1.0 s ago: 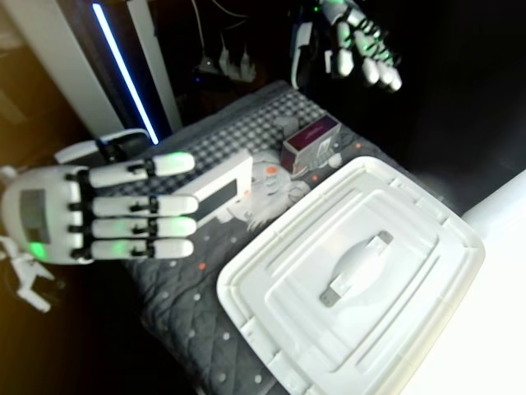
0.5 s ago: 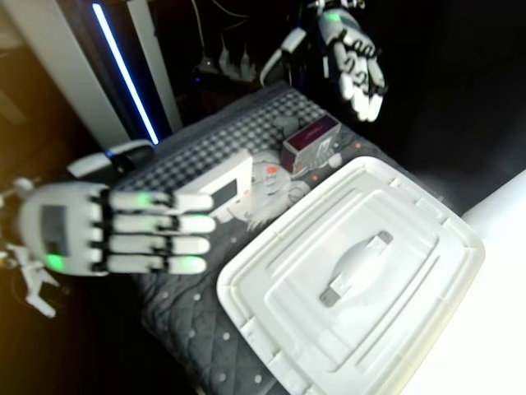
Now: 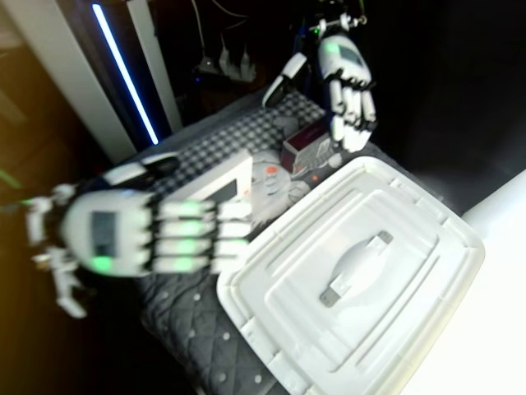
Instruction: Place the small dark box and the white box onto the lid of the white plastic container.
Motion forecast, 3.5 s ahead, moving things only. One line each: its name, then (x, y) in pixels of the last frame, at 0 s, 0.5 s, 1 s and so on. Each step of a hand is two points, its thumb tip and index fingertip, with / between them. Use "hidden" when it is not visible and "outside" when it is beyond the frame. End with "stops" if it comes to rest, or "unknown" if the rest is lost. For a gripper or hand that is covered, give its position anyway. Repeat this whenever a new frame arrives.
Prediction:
small dark purple box: (311, 146) (311, 146) (307, 140) (321, 148) (349, 164) (390, 178) (383, 197) (391, 211)
flat white box: (211, 193) (213, 195) (214, 191) (230, 192) (256, 197) (290, 222) (301, 254) (319, 284)
left robot hand: (177, 160)/(251, 210) (182, 152)/(260, 211) (180, 179)/(236, 203) (192, 193)/(239, 205) (215, 199)/(261, 212) (250, 223)/(306, 241) (254, 226)/(330, 250) (268, 217)/(366, 238)
right robot hand: (265, 105)/(337, 140) (267, 119)/(332, 161) (285, 123)/(320, 151) (306, 136)/(337, 156) (331, 153)/(375, 173) (369, 170)/(425, 188) (356, 180)/(423, 211) (351, 184)/(438, 225)

